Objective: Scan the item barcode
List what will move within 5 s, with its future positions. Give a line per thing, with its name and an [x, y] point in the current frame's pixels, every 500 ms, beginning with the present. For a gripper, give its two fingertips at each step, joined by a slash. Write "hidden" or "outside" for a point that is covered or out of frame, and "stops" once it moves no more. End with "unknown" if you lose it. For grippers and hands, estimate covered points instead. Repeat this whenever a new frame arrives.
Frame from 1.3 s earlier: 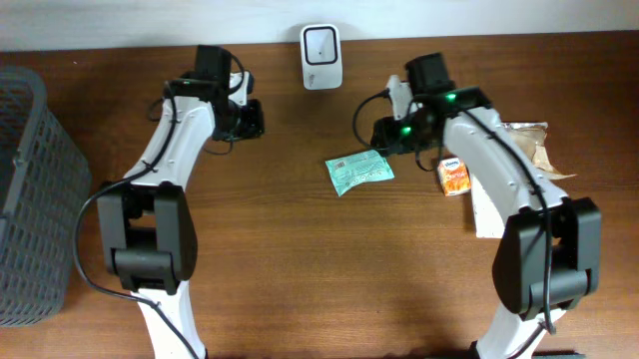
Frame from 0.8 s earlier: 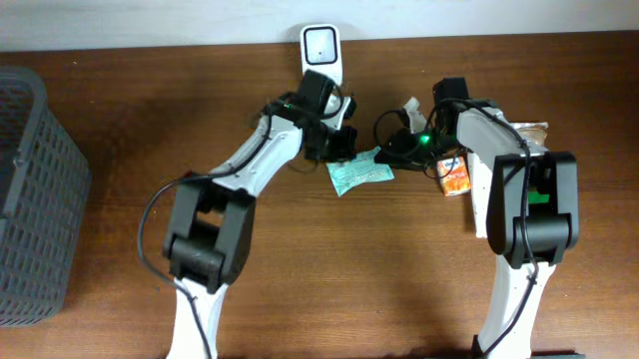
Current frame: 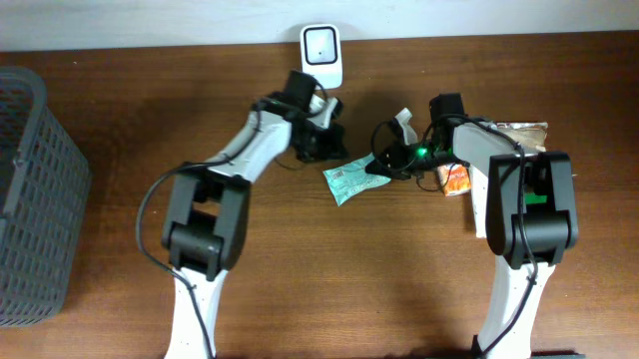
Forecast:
mint green wipes packet: [356, 178] [377, 104] [364, 66] [338, 40] [331, 28] [328, 18] [326, 13] hidden [517, 254] [530, 281] [530, 281]
robot's left gripper: [347, 154]/[347, 154] [224, 103]/[256, 87] stops
robot's right gripper: [369, 170]/[369, 170] [421, 96]/[421, 96] [352, 17]/[353, 17] [329, 29]/[329, 29] [333, 25]/[334, 25] [328, 42]/[328, 42] [328, 30]/[328, 29] [423, 79]/[424, 79] [499, 165]/[549, 190] [520, 183]/[585, 208] [500, 193]/[554, 206]

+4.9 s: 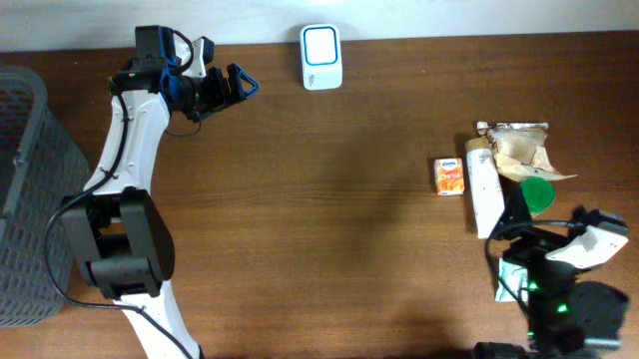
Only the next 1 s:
robot's left gripper: [223, 104]/[256, 87] [223, 104]/[256, 87] [202, 73]/[254, 74]
robot's right gripper: [517, 188]/[574, 205] [471, 210]/[519, 219] [471, 210]/[520, 219]

